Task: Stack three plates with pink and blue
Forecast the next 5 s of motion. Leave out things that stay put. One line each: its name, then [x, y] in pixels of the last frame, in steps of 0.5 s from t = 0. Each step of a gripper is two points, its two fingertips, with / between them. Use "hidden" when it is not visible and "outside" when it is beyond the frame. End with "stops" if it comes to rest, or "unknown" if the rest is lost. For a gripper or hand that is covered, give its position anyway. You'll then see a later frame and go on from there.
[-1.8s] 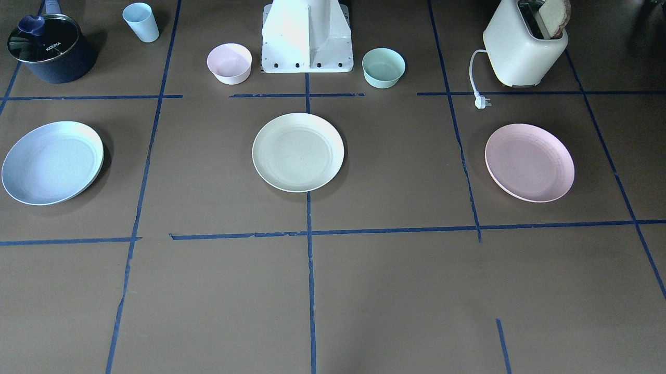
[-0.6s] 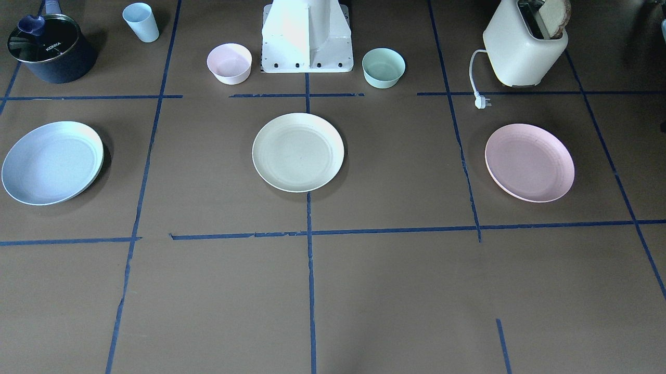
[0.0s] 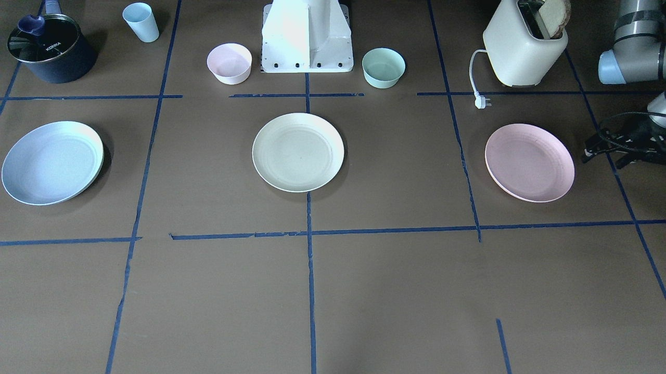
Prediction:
pink plate: [530, 163] [520, 163] [510, 162] [488, 161] [407, 158] [326, 154] [301, 146] [296, 148] stops
robot's left gripper: [615, 167]/[583, 161] [583, 165]/[554, 162] [563, 165]/[557, 164] [534, 162]/[532, 161] [457, 167]/[456, 167] [369, 151]/[367, 151] [339, 138]/[337, 138] [357, 144]/[340, 142] [472, 173]/[437, 165] [631, 159]/[592, 148] outside/[662, 103]

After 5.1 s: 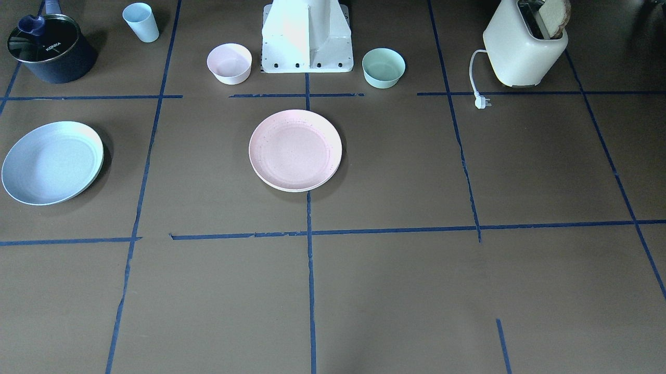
light blue plate: [52, 163] [52, 163] [52, 163] [61, 162] [73, 160] [120, 154] [200, 147] [275, 141] [284, 143] [292, 146] [295, 147]
robot's right gripper: outside outside [30, 169]/[1, 175] [30, 168]/[14, 171] [28, 165]/[26, 166] [66, 160]/[65, 161] [159, 147]/[158, 148] [241, 139]/[239, 139] [260, 136]/[258, 136] [253, 141]/[252, 141] [254, 143]/[237, 145]

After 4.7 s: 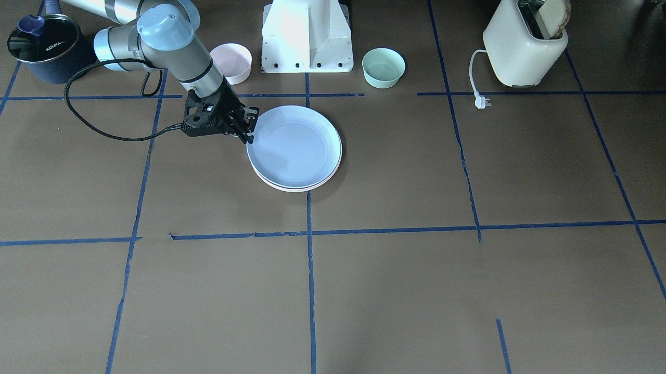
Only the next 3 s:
robot's left gripper: outside/[665, 97] outside outside/[665, 99] outside/[656, 96] outside/[653, 91] stops
robot's right gripper: [252, 142]/[249, 142] [248, 145]/[223, 148] [149, 172]/[107, 179] outside outside outside outside

